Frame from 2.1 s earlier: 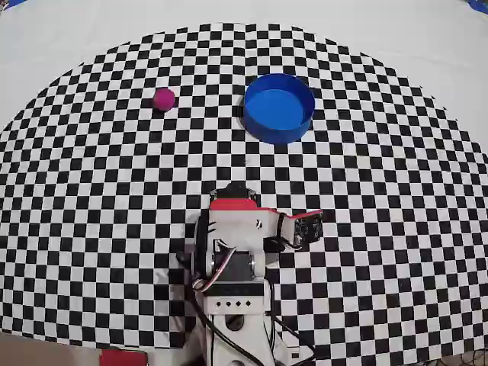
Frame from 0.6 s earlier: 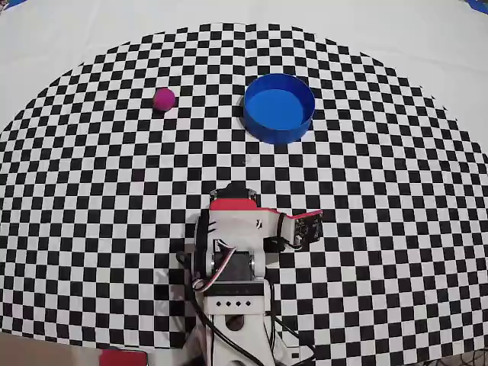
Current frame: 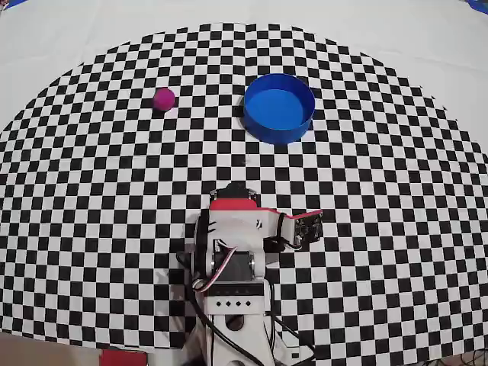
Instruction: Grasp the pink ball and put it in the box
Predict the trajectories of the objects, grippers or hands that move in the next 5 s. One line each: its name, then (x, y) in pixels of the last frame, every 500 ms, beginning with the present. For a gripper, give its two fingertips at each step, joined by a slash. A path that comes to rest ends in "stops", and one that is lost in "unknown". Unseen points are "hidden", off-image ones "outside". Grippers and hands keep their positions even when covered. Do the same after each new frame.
gripper: (242, 168)/(242, 167) (242, 168)/(242, 167) (242, 168)/(242, 167) (241, 149)/(240, 149) (238, 112)/(238, 112) (238, 96)/(238, 96) (239, 88)/(239, 88) (246, 88)/(246, 88) (248, 86)/(247, 86) (248, 88)/(247, 88) (247, 85)/(203, 86)

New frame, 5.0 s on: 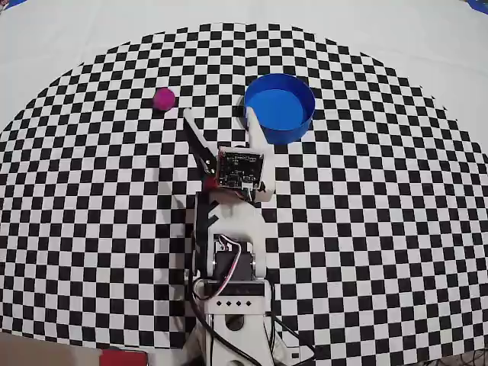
gripper: (247, 85)/(203, 86) (242, 85)/(198, 86) (223, 85)/(179, 90) (204, 90)/(161, 98) (196, 94)/(155, 103) (195, 97)/(155, 107) (197, 103)/(158, 112) (194, 92)/(156, 101) (198, 95)/(160, 103) stops

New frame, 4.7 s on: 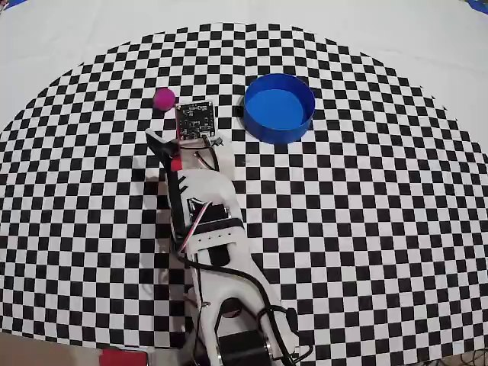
gripper: (197, 94)/(160, 101) (192, 92)/(157, 100) (187, 90)/(152, 98) (185, 81)/(151, 89) (185, 81)/(152, 89) (183, 76)/(151, 84) (180, 76)/(149, 84) (179, 74)/(148, 82) (179, 72)/(148, 80) (179, 71)/(148, 79) (182, 69)/(152, 76)

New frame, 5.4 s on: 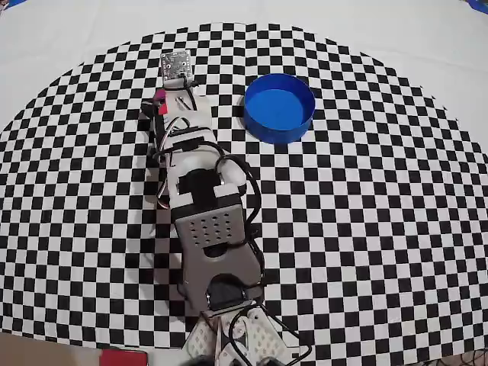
gripper: (185, 70)/(155, 77) (185, 68)/(155, 75) (184, 66)/(155, 73) (184, 67)/(154, 74) (181, 68)/(152, 75) (181, 66)/(152, 74) (181, 67)/(152, 74) (180, 68)/(152, 76) (179, 69)/(150, 76) (179, 69)/(163, 73) (179, 69)/(168, 72)

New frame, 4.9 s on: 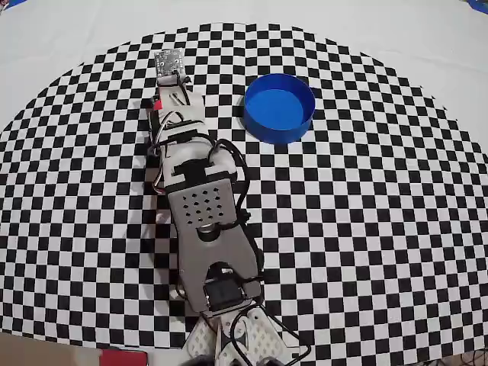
gripper: (179, 69)/(168, 72) (179, 69)/(168, 72) (179, 68)/(168, 71) (176, 56)/(164, 59) (176, 55)/(164, 58) (175, 51)/(163, 54) (175, 49)/(162, 53) (178, 48)/(165, 51) (192, 47)/(179, 49) (218, 44)/(204, 45) (238, 43)/(224, 43)

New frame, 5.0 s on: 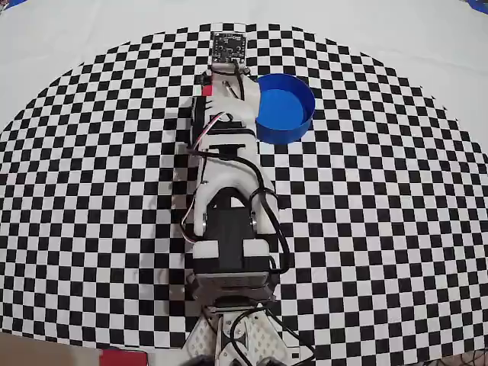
gripper: (238, 43)/(224, 43) (249, 42)/(235, 42) (265, 43)/(251, 42) (279, 45)/(265, 44) (289, 45)/(276, 44) (300, 47)/(287, 45) (306, 54)/(293, 52) (305, 58)/(291, 56) stops

